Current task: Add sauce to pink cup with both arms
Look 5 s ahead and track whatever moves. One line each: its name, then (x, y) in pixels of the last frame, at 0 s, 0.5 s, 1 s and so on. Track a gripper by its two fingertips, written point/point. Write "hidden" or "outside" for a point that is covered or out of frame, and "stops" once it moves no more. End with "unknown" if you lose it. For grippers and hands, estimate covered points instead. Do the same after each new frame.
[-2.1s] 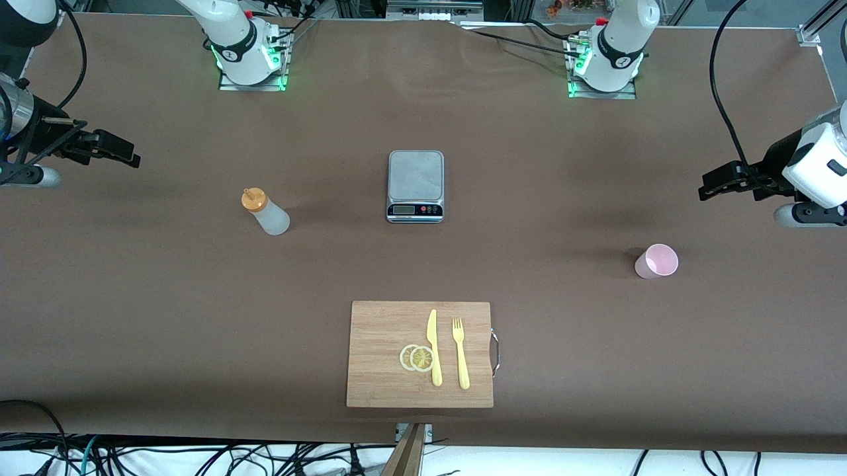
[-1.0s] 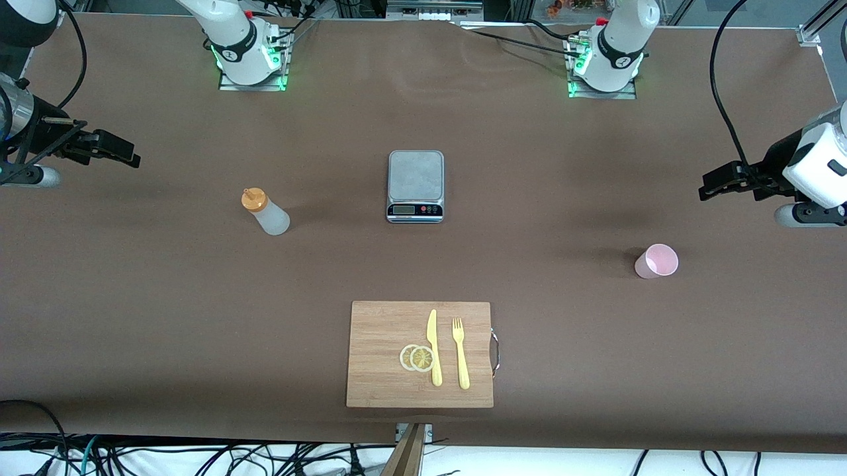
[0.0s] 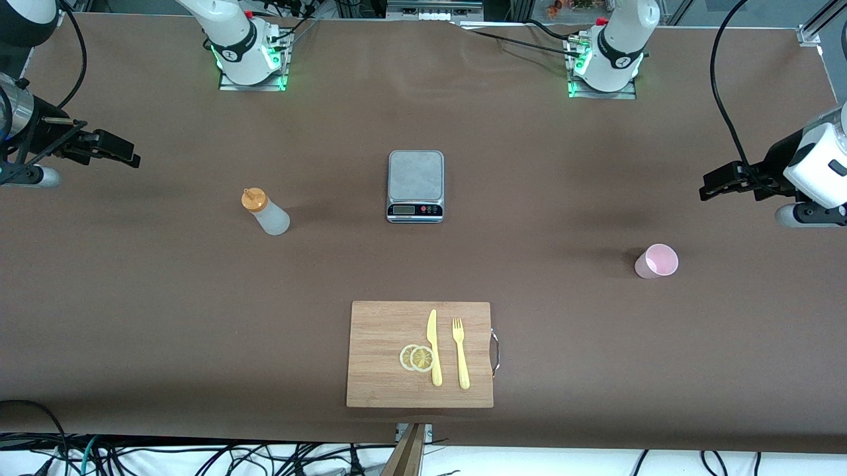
pink cup: (656, 260) (656, 260) (656, 260) (656, 260) (656, 260) (656, 260) (657, 261) (658, 262) (624, 259) (587, 257) (513, 221)
robot's left gripper: (703, 195)/(753, 194) (710, 199)/(759, 197) (698, 226)/(742, 227) (684, 254)/(723, 255) (673, 264)/(709, 265) (669, 264)/(703, 264) (668, 263)/(692, 264) (671, 262)/(682, 263) (670, 264)/(671, 264) (614, 261)/(615, 261) (501, 213)/(503, 213)
robot's right gripper: (90, 160)/(136, 163) (90, 160)/(136, 163) (90, 160)/(136, 163) (90, 160)/(136, 163) (90, 160)/(136, 163) (90, 160)/(136, 163) (85, 163)/(132, 166) (73, 167)/(122, 171) stops

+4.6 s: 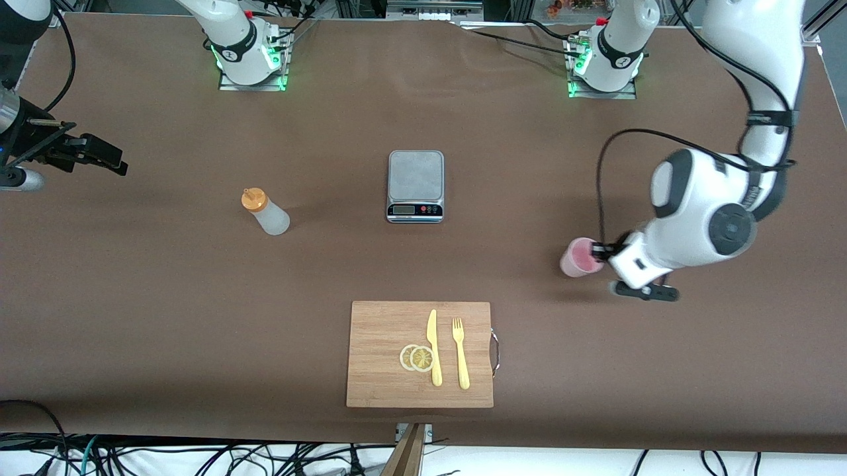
pink cup: (581, 257) (500, 215) (420, 173) (416, 169) stops
robot's left gripper: (597, 256)/(598, 257) (487, 205)/(488, 205) (433, 173)/(434, 173) (429, 164)/(430, 164) (430, 162)/(431, 162) (415, 163)/(440, 162) (472, 185)/(515, 185) (617, 215)/(664, 214) (710, 203)/(756, 200) stops
robot's right gripper: (73, 168)/(122, 171) (74, 168)/(123, 171) (74, 168)/(123, 171) (74, 168)/(123, 171) (74, 168)/(123, 171) (74, 168)/(123, 171) (74, 168)/(123, 171) (72, 170)/(122, 173) (89, 173)/(138, 174) (91, 178)/(137, 164) (122, 191)/(146, 160)

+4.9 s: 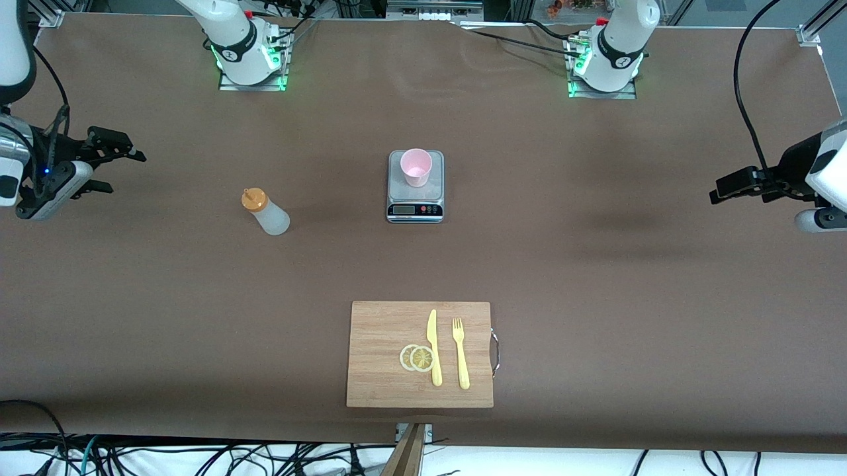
sauce bottle with orange cap: (266, 212) (266, 212) (266, 212) (266, 212) (266, 212) (267, 212) (268, 215) (269, 218) (287, 213) (315, 198) (345, 184)
robot's right gripper: (112, 188)/(142, 159) (157, 206)/(167, 170) (201, 223)/(200, 186) (234, 226)/(230, 190) (255, 229)/(252, 195) (267, 230)/(264, 197) (279, 223)/(277, 204) (279, 222)/(277, 208) (301, 225)/(299, 210) (327, 210)/(325, 194) (347, 198)/(345, 183)

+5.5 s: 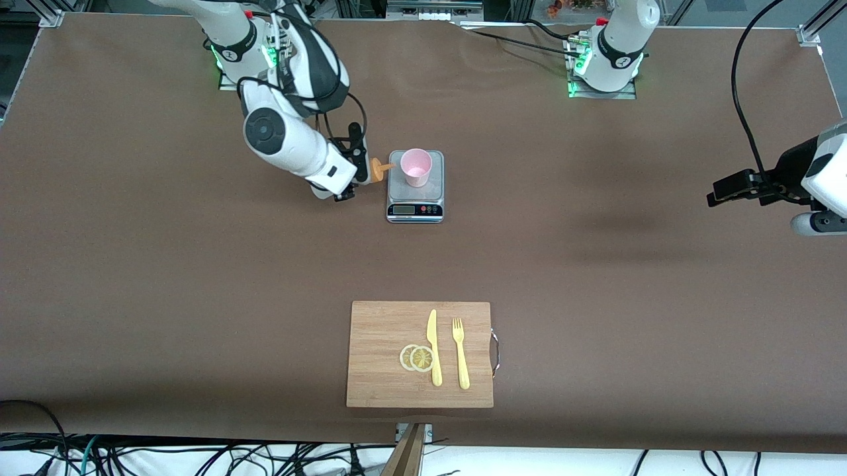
sauce bottle with orange cap: (349, 178) (355, 173) (359, 168) (359, 163) (360, 158) (361, 157) (362, 156) (350, 161) (332, 167) (310, 175) (283, 187)
robot's right gripper: (354, 187)/(352, 173) (360, 179)/(358, 166) (359, 180)/(358, 167) (361, 170)/(360, 158) (357, 170)/(357, 158) (357, 170)/(356, 157) (361, 165)/(362, 152) (363, 171)/(363, 157) (337, 181)/(338, 166) (312, 190)/(311, 175) (292, 199)/(291, 184)

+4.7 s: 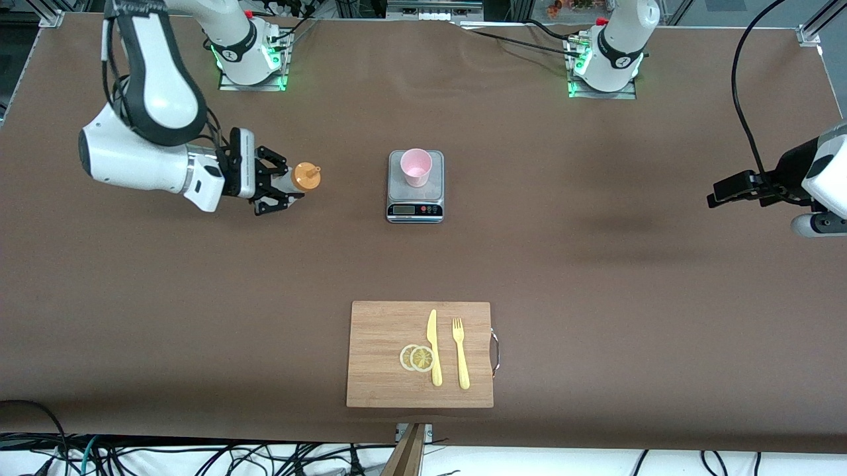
sauce bottle with orange cap: (296, 180) (271, 194) (269, 204) (268, 207) stops
robot's right gripper: (303, 196)/(302, 180) (283, 202)/(282, 187) (281, 208)/(279, 195) (284, 213)/(282, 200) (271, 223)/(267, 195) (245, 228)/(240, 195) (200, 221)/(192, 184) (170, 222)/(157, 181) (150, 230)/(147, 191) (114, 203)/(135, 170) (80, 171)/(123, 154)

